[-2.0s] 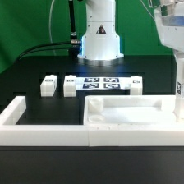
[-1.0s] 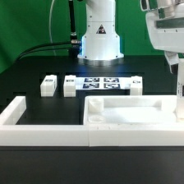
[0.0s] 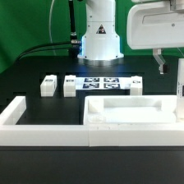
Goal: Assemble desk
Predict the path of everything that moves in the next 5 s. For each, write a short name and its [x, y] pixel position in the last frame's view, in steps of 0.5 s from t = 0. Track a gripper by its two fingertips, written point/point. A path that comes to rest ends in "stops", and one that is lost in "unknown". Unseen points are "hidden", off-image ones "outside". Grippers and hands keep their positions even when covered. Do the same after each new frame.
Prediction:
gripper: [170, 73]/outside [169, 75]/outside [180, 75]/outside [179, 75]/outside [179, 74]/outside [180, 74]/outside outside outside [175, 73]/outside [171, 74]/outside [167, 78]/outside

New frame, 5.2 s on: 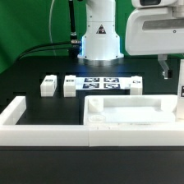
gripper: [170, 78]/outside [178, 77]/outside [181, 77]/outside [182, 77]/outside outside outside [182, 72]/outside [171, 73]/outside [170, 75]/outside [181, 75]/outside [181, 74]/outside

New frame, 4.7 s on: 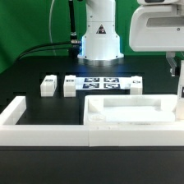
gripper: [181, 75]/outside [182, 74]/outside outside outside outside outside [179, 73]/outside [174, 75]/outside [175, 78]/outside [182, 78]/outside [180, 77]/outside

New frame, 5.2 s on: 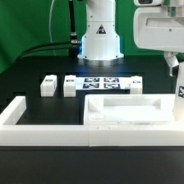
white desk top: [135, 112] [135, 112] [135, 111] [133, 111] [131, 112] [130, 112] stops
gripper: [180, 76]/outside [182, 76]/outside outside outside outside [180, 67]/outside outside [182, 60]/outside [175, 62]/outside [169, 66]/outside [123, 75]/[154, 72]

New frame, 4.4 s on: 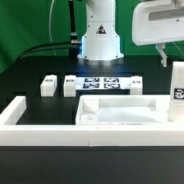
gripper: [171, 65]/outside [129, 73]/[160, 70] [124, 75]/[155, 72] [111, 80]/[138, 79] [114, 80]/[139, 80] [115, 77]/[139, 79] [116, 76]/[140, 78] [120, 79]/[145, 81] [125, 85]/[149, 86] [127, 86]/[151, 88] [133, 87]/[144, 88]

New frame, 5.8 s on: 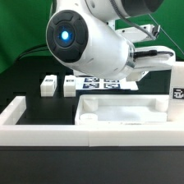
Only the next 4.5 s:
white desk leg: [137, 71] [134, 71] [130, 70] [125, 69] [117, 64] [107, 66] [98, 69] [94, 74] [91, 78] [87, 83]
gripper: [129, 70]/[140, 69] [124, 71]/[136, 69] [123, 68]/[136, 66] [115, 56]/[129, 52] [108, 58]/[122, 54] [92, 53]/[108, 51] [86, 61]/[102, 59] [80, 62]/[96, 61] [81, 67]/[97, 65] [77, 73]/[93, 72]

